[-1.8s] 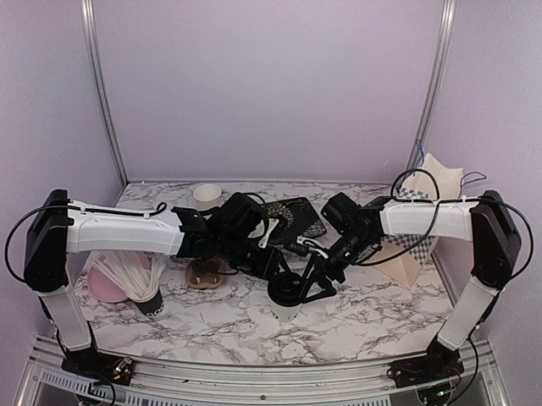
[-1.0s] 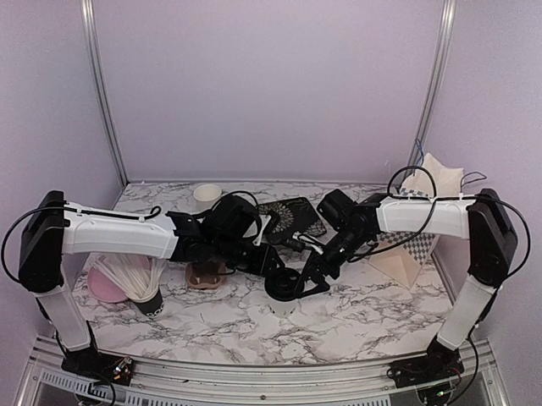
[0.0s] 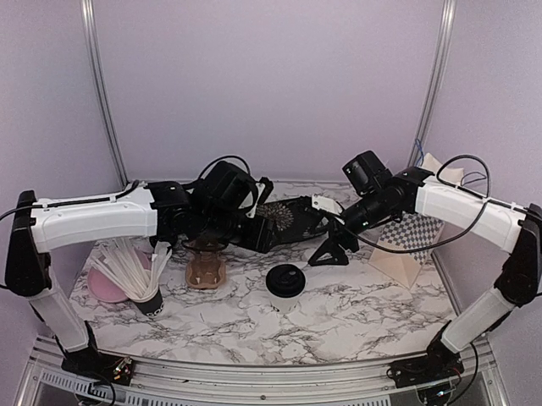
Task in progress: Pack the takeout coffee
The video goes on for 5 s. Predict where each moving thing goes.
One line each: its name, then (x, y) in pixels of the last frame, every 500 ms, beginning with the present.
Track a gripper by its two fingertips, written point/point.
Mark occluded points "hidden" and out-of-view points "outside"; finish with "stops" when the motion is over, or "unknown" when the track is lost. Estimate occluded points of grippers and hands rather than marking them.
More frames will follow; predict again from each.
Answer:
white coffee cup with black lid: (285, 288) (285, 288) (285, 288) (288, 285) (332, 239) (334, 237) (330, 238) stops
robot's left gripper: (259, 234)/(280, 239) (208, 191)/(238, 192) (207, 197)/(237, 198) (208, 198)/(238, 200) (205, 196)/(235, 198) (208, 185)/(237, 189) (208, 179)/(234, 184) (215, 184)/(234, 190) (214, 189)/(227, 194) (217, 200)/(218, 201) (228, 182)/(228, 182)
robot's right gripper: (310, 263)/(310, 233) (289, 288)/(282, 256) (288, 293)/(282, 265) (291, 286)/(288, 262) (331, 234)/(338, 217) (332, 232)/(341, 217) (327, 230)/(337, 216) (324, 231)/(337, 214) (320, 225)/(329, 202) (318, 232)/(327, 209) (321, 225)/(331, 203)

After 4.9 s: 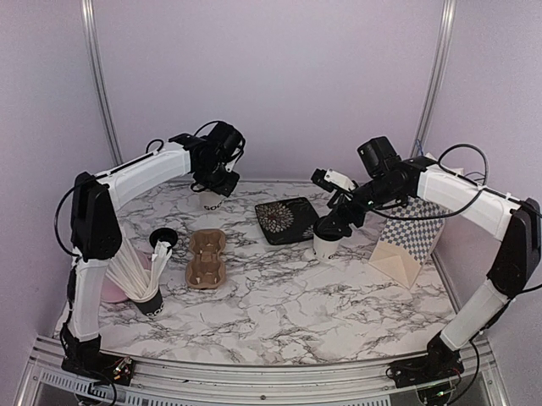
white paper cup with black lettering: (211, 192) (251, 232) (271, 286) (273, 293) (276, 298) stops
black plastic lid: (163, 238) (163, 238) hidden hidden hidden (163, 238) (163, 238) (163, 238) (163, 238) (161, 236) (173, 212)
robot's left gripper: (223, 187)/(223, 188) (259, 229)/(259, 229) (284, 290)/(285, 291) (286, 300)/(286, 301) (284, 299)/(287, 310) (227, 197)/(240, 207) (168, 214)/(182, 221) (169, 235)/(178, 240) (170, 241)/(176, 244) (169, 244)/(172, 246) (177, 218)/(180, 219)
robot's right gripper: (320, 229)/(329, 206) (327, 215)/(337, 193) (326, 231)/(335, 209) (326, 232)/(335, 209) (325, 233)/(334, 210) (325, 233)/(333, 210) (325, 234)/(332, 211) (325, 235)/(331, 212) (324, 238)/(330, 216) stops

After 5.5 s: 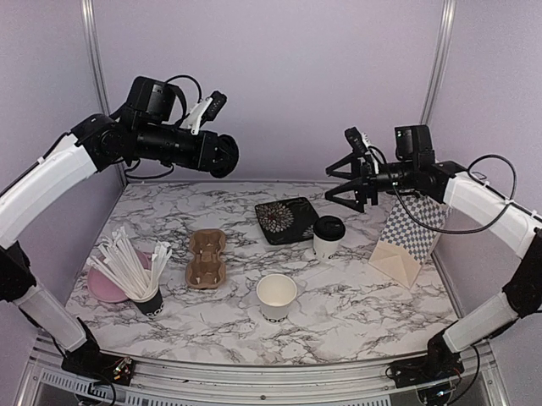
black plastic lid: (224, 156) (244, 160) (257, 156) (260, 156) (260, 156) (260, 159) (267, 180) (280, 215) (281, 244) (282, 273) (281, 277)
robot's left gripper: (234, 159)/(237, 159) (259, 166)/(260, 166) (258, 151)/(258, 150) (260, 151)/(260, 150) (261, 150)/(261, 149) (262, 152)/(262, 150) (251, 173)/(257, 169) (215, 189)/(228, 191) (208, 198)/(223, 200) (208, 201)/(222, 204) (208, 203)/(222, 206)
robot's right gripper: (325, 196)/(326, 172) (280, 178)/(277, 148) (266, 186)/(263, 157) (264, 175)/(262, 148) (262, 174)/(260, 149) (260, 171)/(260, 151) (266, 190)/(268, 170) (286, 230)/(281, 204) (294, 274)/(282, 248) (294, 286)/(281, 262) (292, 289)/(280, 265)

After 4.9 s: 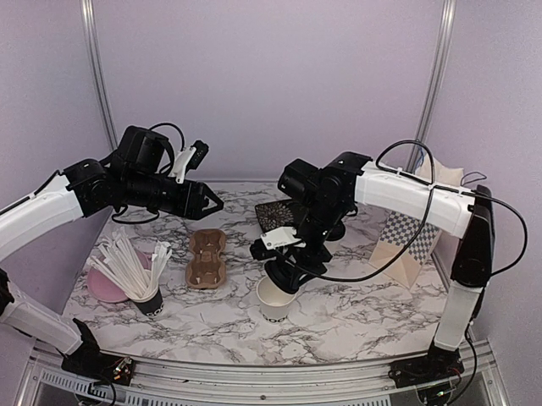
black plastic lid: (281, 277) (282, 280) (280, 285) (283, 281) (285, 280) (284, 281) (283, 282) (282, 282) (282, 282) (281, 283) (278, 289)
robot's right gripper: (293, 287)/(280, 264) (293, 291)/(280, 268) (291, 296)/(278, 273) (292, 288)/(279, 264) (296, 289)/(284, 266) (296, 292)/(283, 269) (294, 292)/(282, 269) (295, 293)/(282, 270) (294, 292)/(280, 269) (292, 292)/(279, 269) (290, 299)/(275, 274)

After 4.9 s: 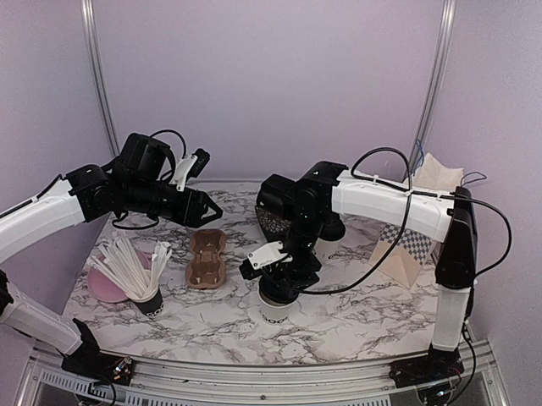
robot's left gripper: (207, 210)/(221, 214) (209, 212)/(223, 215) (236, 242)/(251, 247) (231, 269)/(248, 272) (227, 283)/(244, 287) (238, 281)/(256, 283) (249, 284)/(265, 284) (253, 278)/(269, 278) (263, 283)/(273, 282) stops
robot's right gripper: (290, 297)/(276, 273) (290, 298)/(273, 267) (307, 269)/(301, 238) (296, 275)/(296, 253) (288, 282)/(289, 266) (287, 285)/(288, 269) (287, 288)/(287, 273) (282, 290)/(283, 278) (281, 289)/(283, 278) (294, 275)/(296, 262) (301, 284)/(303, 275)

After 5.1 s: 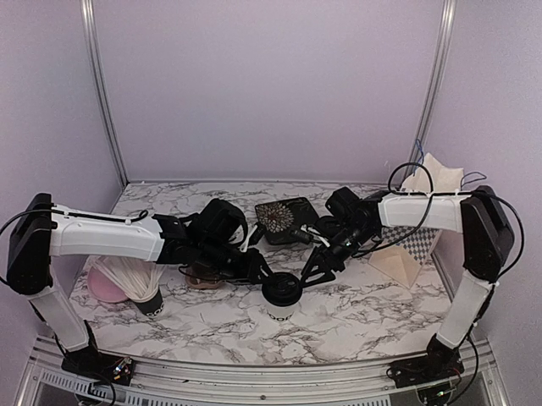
white paper cup with black lettering: (281, 297) (281, 297) (279, 295) (279, 295) (276, 290) (278, 287) stops
black plastic lid: (282, 288) (282, 288) (280, 287) (280, 287) (277, 281) (279, 278) stops
robot's left gripper: (265, 283)/(272, 283) (265, 284)/(272, 283) (251, 280)/(267, 281) (257, 254)/(280, 260) (262, 267)/(282, 272) (253, 271)/(273, 274) (246, 270)/(256, 268) (253, 273)/(261, 271) (255, 274)/(263, 272) (253, 272)/(260, 271) (246, 214)/(269, 215)
robot's right gripper: (301, 285)/(303, 276) (301, 286)/(305, 282) (296, 264)/(300, 253) (317, 300)/(317, 276) (297, 295)/(300, 270) (305, 270)/(313, 252) (304, 274)/(306, 266) (302, 282)/(304, 277) (298, 281)/(300, 278) (296, 277)/(300, 273) (302, 246)/(305, 230)

